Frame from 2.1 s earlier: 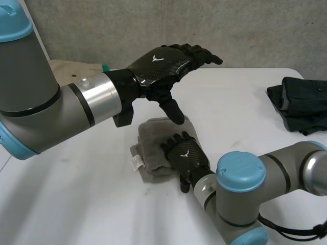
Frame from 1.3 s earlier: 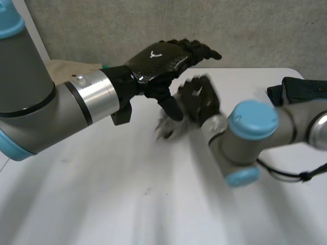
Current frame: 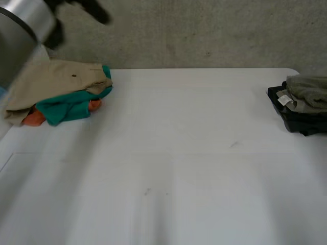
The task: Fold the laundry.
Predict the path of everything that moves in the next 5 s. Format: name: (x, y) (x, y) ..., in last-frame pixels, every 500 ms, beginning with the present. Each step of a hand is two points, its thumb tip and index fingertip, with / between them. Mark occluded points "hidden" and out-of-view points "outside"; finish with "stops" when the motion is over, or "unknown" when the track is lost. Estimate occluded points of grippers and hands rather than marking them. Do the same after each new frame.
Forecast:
tan shorts: (56, 85) (56, 85) (60, 58) (141, 93) (157, 161) (157, 159) (160, 150) (163, 140) (163, 137) (160, 137) (160, 137)
left robot hand: (107, 20)/(138, 0) (48, 96)/(51, 61) (44, 26)/(46, 10) (130, 43)/(142, 21) (145, 159)/(157, 107) (132, 186)/(136, 133) (134, 144)/(138, 94) (136, 102)/(141, 54) (134, 129)/(140, 90) (128, 203)/(136, 177) (108, 189)/(117, 153)
right robot hand: outside (244, 119)/(227, 70) (248, 134)/(231, 87) (259, 134)/(246, 85) (246, 162)/(239, 112) (205, 203)/(192, 152) (210, 153)/(199, 105) (214, 104)/(206, 58) (218, 118)/(207, 77) (223, 175)/(203, 141) (221, 165)/(207, 143)

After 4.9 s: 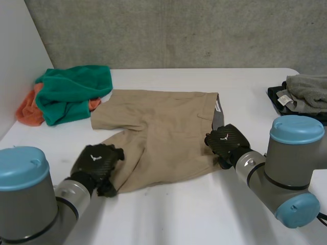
tan shorts: (160, 137) (160, 138) (159, 137) (159, 136) (165, 144) (172, 153) (179, 162) (183, 152) (186, 142) (188, 143) (189, 147)
left robot hand: (113, 193)/(122, 157) (89, 173)/(98, 137) (88, 174)/(98, 145) (93, 180)/(103, 161) (96, 192)/(107, 174) (98, 205)/(111, 185) (101, 218)/(115, 197) (120, 165)/(135, 132) (139, 111)/(155, 67) (149, 100)/(164, 50) (157, 98)/(171, 46)
right robot hand: (221, 165)/(207, 142) (221, 167)/(207, 146) (222, 169)/(208, 148) (223, 169)/(209, 149) (234, 175)/(220, 155) (248, 181)/(234, 162) (262, 188)/(247, 169) (256, 160)/(242, 131) (250, 132)/(237, 94) (237, 122)/(225, 78) (222, 117)/(211, 67)

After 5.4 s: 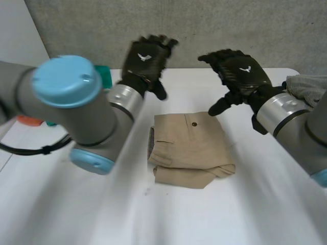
gray towel: (308, 94) (308, 94) (308, 94) (308, 94) (308, 94) (308, 99) (308, 102) stops
tan shorts: (190, 150) (190, 153) (187, 152) (191, 132) (267, 78) (316, 74) (317, 90) stops
green towel: (73, 93) (73, 93) (73, 93) (73, 93) (73, 93) (73, 93) (73, 93) (73, 93) (72, 90) (98, 88) (154, 133)
left robot hand: (163, 97)/(176, 42) (169, 175)/(175, 136) (186, 142)/(219, 88) (193, 128)/(237, 67) (194, 115)/(239, 48) (197, 115)/(242, 48) (185, 77)/(225, 28) (125, 59)/(149, 25) (59, 91)/(64, 64) (88, 62)/(94, 46) (136, 94)/(147, 62)
right robot hand: (211, 113)/(200, 59) (224, 162)/(208, 127) (206, 180)/(187, 138) (202, 152)/(187, 114) (278, 93)/(273, 62) (326, 90)/(326, 62) outside outside (243, 142)/(222, 102) (249, 151)/(228, 110) (254, 148)/(236, 105)

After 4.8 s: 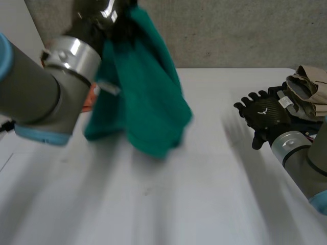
green towel: (139, 93) (170, 173) (169, 169) (168, 139) (183, 47) (182, 120) (180, 127) (184, 125) (181, 113) (160, 87) (160, 93)
left robot hand: (127, 36)/(134, 18) (136, 153)/(149, 108) (104, 151)/(111, 113) (117, 115)/(121, 103) (99, 71)/(104, 62) (102, 144)/(109, 125) (95, 149)/(102, 129) (99, 137)/(103, 127) (103, 90)/(107, 79) (103, 28)/(107, 20) (60, 30)/(67, 25)
right robot hand: (255, 148)/(236, 105) (246, 151)/(229, 110) (216, 153)/(198, 121) (208, 112)/(200, 94) (226, 59)/(216, 40) (222, 148)/(210, 130) (222, 162)/(209, 139) (236, 162)/(227, 131) (246, 152)/(244, 120) (226, 145)/(226, 121) (284, 105)/(275, 90)

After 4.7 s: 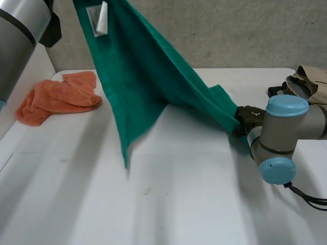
green towel: (146, 76) (170, 104) (180, 54) (180, 84) (180, 114) (182, 145) (185, 136) (185, 136) (186, 135) (181, 138) (176, 143)
left robot hand: (91, 0)/(97, 0) (39, 50)/(46, 42) (50, 0)/(55, 0) (62, 57)/(66, 52) (74, 115)/(77, 104) (68, 158)/(81, 139) (91, 116)/(100, 103) (109, 111)/(123, 72) (115, 127)/(126, 80) (107, 126)/(118, 75) (119, 124)/(132, 72)
right robot hand: (236, 134)/(237, 118) (317, 86)/(301, 71) (306, 7)/(302, 0) (286, 67)/(279, 56) (267, 128)/(256, 111) (284, 148)/(270, 128) (274, 123)/(265, 100) (261, 131)/(251, 95) (282, 148)/(275, 129) (180, 150)/(172, 128) (191, 156)/(181, 133)

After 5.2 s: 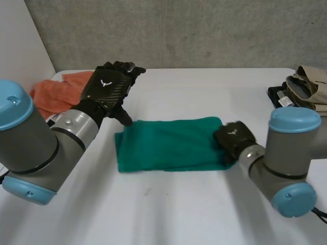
green towel: (175, 145) (172, 151) (170, 154) (168, 155) (167, 155) (159, 145) (185, 113) (305, 24) (318, 64) (323, 80) (323, 80)
left robot hand: (129, 124)/(144, 70) (140, 122)/(153, 68) (152, 123)/(169, 67) (165, 127)/(195, 71) (179, 131)/(221, 74) (178, 133)/(219, 77) (174, 126)/(215, 68) (175, 111)/(217, 45) (182, 122)/(225, 58) (151, 121)/(184, 68) (95, 113)/(109, 77)
right robot hand: (226, 159)/(215, 137) (205, 148)/(191, 110) (192, 149)/(174, 102) (191, 168)/(170, 124) (190, 186)/(166, 146) (185, 162)/(169, 137) (210, 123)/(201, 101) (326, 31)/(326, 10) outside outside outside

